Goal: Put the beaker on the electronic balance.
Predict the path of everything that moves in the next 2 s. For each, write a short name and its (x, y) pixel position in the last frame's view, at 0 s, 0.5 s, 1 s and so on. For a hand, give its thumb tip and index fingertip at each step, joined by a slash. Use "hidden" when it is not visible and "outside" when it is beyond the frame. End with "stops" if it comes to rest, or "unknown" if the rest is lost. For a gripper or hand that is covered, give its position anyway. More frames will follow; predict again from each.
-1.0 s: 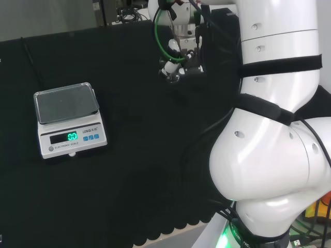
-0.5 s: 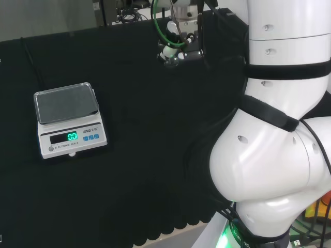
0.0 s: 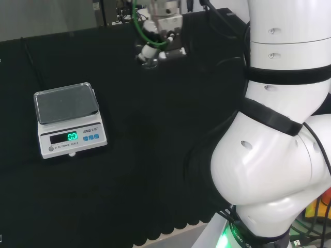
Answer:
clear glass beaker: (148, 57) (103, 71) (74, 91) (71, 96) (70, 95)
five-fingered robot hand: (139, 60)/(140, 45) (95, 76)/(93, 58) (67, 97)/(63, 76) (64, 102)/(60, 80) (58, 96)/(51, 66)

